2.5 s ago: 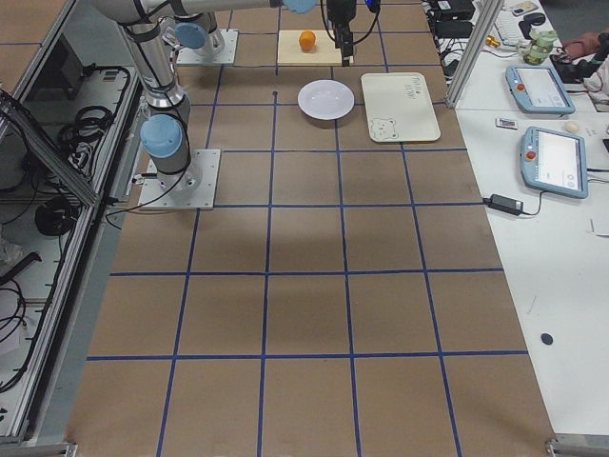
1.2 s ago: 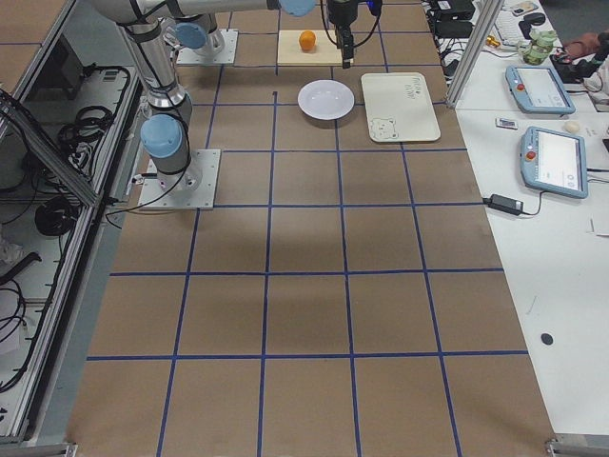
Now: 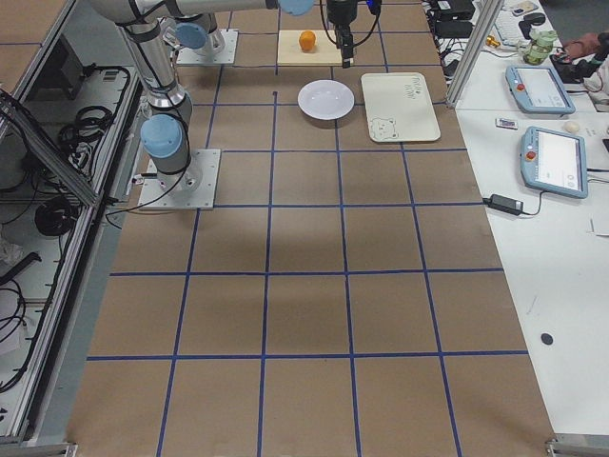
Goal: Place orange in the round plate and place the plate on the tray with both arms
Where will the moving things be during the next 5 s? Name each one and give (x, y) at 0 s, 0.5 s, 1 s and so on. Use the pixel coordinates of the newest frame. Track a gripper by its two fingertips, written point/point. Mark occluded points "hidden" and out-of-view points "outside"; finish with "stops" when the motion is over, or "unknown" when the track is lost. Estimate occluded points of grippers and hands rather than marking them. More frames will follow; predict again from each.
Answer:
orange: (307, 40) (307, 40) (307, 40) (307, 40) (311, 40) (314, 39) (316, 47) (317, 65) (317, 80) (317, 95) (317, 97)
robot's left gripper: outside outside outside/(312, 8) (305, 16)/(305, 29) (305, 31)/(304, 43) (308, 36)/(307, 46) (317, 38)/(316, 48) (313, 63)/(315, 71) (313, 89)/(317, 98) (317, 88)/(322, 99) (320, 56)/(325, 69)

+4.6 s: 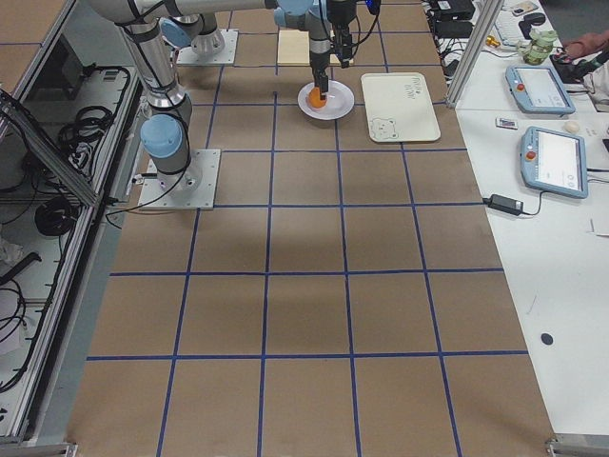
robot's left gripper: (318, 86)/(324, 97) (320, 51)/(324, 64) (311, 19)/(314, 31) (304, 1)/(305, 13) outside outside stops
robot's right gripper: (340, 49)/(345, 67) (339, 52)/(344, 70) (336, 56)/(340, 77) (335, 78)/(338, 100) (336, 95)/(339, 117) (328, 102)/(330, 124) (325, 102)/(326, 123) (324, 105)/(325, 124) (324, 114)/(324, 119) (325, 113)/(325, 116) (329, 110)/(329, 112)

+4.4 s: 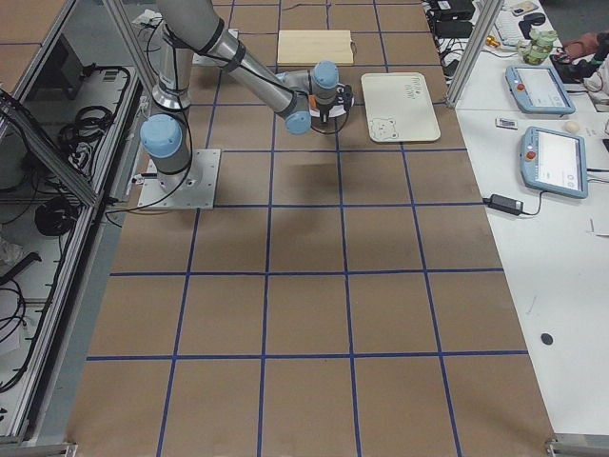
orange: (317, 97) hidden hidden hidden hidden hidden hidden (383, 90) stops
white round plate: (325, 99) (330, 95) (334, 91) (347, 88) (369, 87) (384, 89) (391, 94) stops
robot's right gripper: (325, 114)/(325, 116) (329, 111)/(328, 113) (333, 106)/(333, 107) (348, 92)/(347, 93) (378, 94)/(378, 96) (389, 101)/(389, 102) (389, 103)/(388, 110) (400, 110)/(398, 126) (385, 90)/(384, 109) (350, 56)/(352, 75) (337, 49)/(340, 68)

